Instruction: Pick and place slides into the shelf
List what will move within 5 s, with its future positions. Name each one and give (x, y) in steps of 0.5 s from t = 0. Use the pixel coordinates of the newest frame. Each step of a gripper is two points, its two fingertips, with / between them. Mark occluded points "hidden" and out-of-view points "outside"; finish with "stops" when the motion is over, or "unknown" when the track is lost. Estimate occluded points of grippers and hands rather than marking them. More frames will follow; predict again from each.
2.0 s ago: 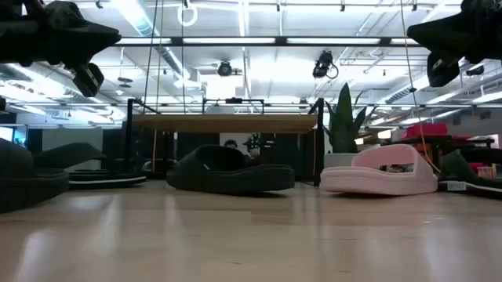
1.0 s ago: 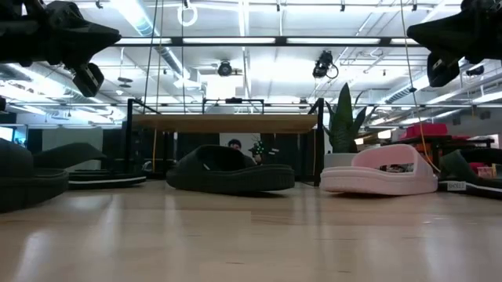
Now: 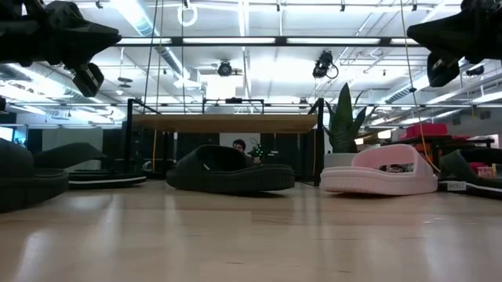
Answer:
robot's left gripper: (120, 37)/(117, 32) (119, 36)/(117, 33) (122, 31)/(120, 27) (123, 46)/(121, 41) (125, 56)/(117, 50) (127, 32)/(115, 22) (131, 37)/(122, 30) (132, 39)/(126, 35) stops
robot's right gripper: (409, 29)/(408, 31) (409, 29)/(408, 31) (409, 29)/(408, 31) (409, 30)/(408, 31) (409, 30)/(408, 31) (409, 30)/(408, 31) (409, 24)/(408, 26) outside (310, 6)/(311, 7) (260, 142)/(256, 132) (225, 146)/(223, 137)

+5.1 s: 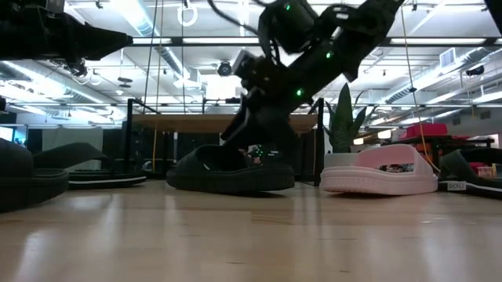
black slide sandal: (227, 172) (226, 168) (227, 134) (247, 38) (289, 91) (292, 100) (292, 101) (285, 96) (290, 100) (294, 103) (294, 104)
robot's right gripper: (221, 148)/(220, 139) (209, 149)/(209, 142) (206, 120)/(206, 120) (265, 34)/(266, 34) (290, 91)/(291, 90) (292, 98)/(293, 96) (289, 99)/(293, 94) (289, 84)/(294, 79) (301, 92)/(306, 88) (296, 95)/(301, 91) (288, 98)/(295, 95)

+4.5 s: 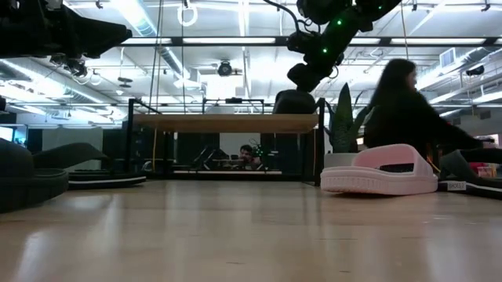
black slide sandal: (16, 177) (16, 177) (16, 177) (16, 177) (16, 177) (16, 177) (16, 177) (15, 178) (18, 178) (24, 177) (28, 174)
robot's left gripper: (132, 33)/(126, 28) (132, 33)/(126, 29) (131, 33)/(123, 25) (105, 23)/(78, 3) (151, 44)/(134, 35) (103, 84)/(69, 68) outside outside outside outside outside
robot's right gripper: (296, 95)/(301, 91) (288, 98)/(295, 95) (274, 55)/(279, 57) (273, 37)/(276, 41) (279, 46)/(283, 51) (275, 58)/(280, 64) (275, 60)/(280, 65) (279, 74)/(284, 77) (286, 89)/(289, 89) stops

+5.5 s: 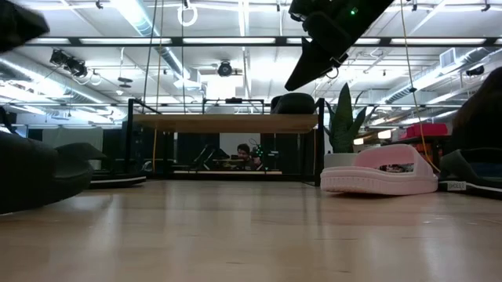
black slide sandal: (293, 104) (293, 104) (293, 104) (293, 104) (293, 104) (292, 105) (286, 106) (286, 106) (296, 106) (306, 106) (307, 106)
black slide sandal: (27, 173) (48, 127) (69, 80) (112, 42) (224, 43) (252, 78) (244, 90) (246, 96) (255, 106) (264, 105) (266, 105)
wooden shelf with black frame: (225, 139) (225, 139) (225, 139) (225, 139) (225, 139) (225, 139) (225, 139) (225, 139) (233, 139) (241, 139) (241, 139)
robot's left gripper: outside outside (40, 139)/(35, 142) (183, 10)/(183, 12) (230, 39)/(230, 40) (264, 74)/(264, 74) (258, 85)/(258, 86) (259, 96)/(259, 96) (273, 106)/(273, 106) (276, 103)/(277, 104) (275, 102)/(277, 106)
robot's right gripper: (285, 88)/(289, 89) (285, 87)/(289, 89) (285, 87)/(289, 89) (313, 101)/(316, 98) (331, 96)/(335, 91) (336, 95)/(341, 90) (351, 98)/(357, 93) (354, 92)/(359, 88) stops

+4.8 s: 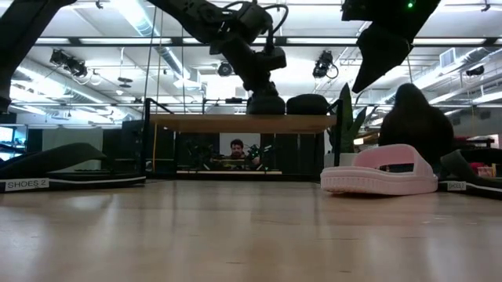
robot's left gripper: (276, 102)/(277, 105) (276, 99)/(279, 105) (278, 95)/(282, 101) (277, 99)/(280, 105) (284, 80)/(288, 88) (262, 22)/(266, 24) (228, 67)/(228, 67) (183, 46)/(183, 47) (175, 37)/(175, 38) (180, 39)/(181, 39) (217, 75)/(218, 75)
robot's right gripper: (354, 92)/(358, 87) (354, 92)/(358, 87) (354, 92)/(358, 87) (354, 92)/(358, 87) (354, 92)/(358, 87) (349, 90)/(353, 86) (316, 70)/(317, 70) (254, 75)/(254, 75) (249, 98)/(249, 98) (247, 97)/(247, 97) (289, 7)/(289, 7)

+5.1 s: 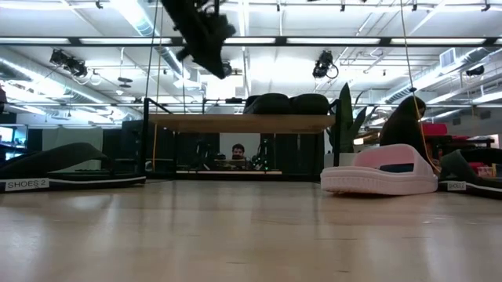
robot's left gripper: (224, 80)/(224, 80) (231, 113)/(231, 113) (238, 118)/(239, 118) (246, 113)/(246, 113) (248, 111)/(248, 111) (242, 98)/(242, 98) (264, 16)/(264, 15) (297, 58)/(297, 56) (366, 99)/(372, 103) (379, 124)/(389, 127) (375, 133)/(382, 138)
robot's right gripper: outside (339, 24)/(339, 24) (344, 20)/(344, 20) (345, 17)/(345, 17) (345, 17)/(345, 17) (349, 26)/(350, 26) (374, 62)/(374, 62) (390, 81)/(390, 81) (426, 111)/(427, 111) (416, 108)/(416, 108) (414, 108)/(415, 108)

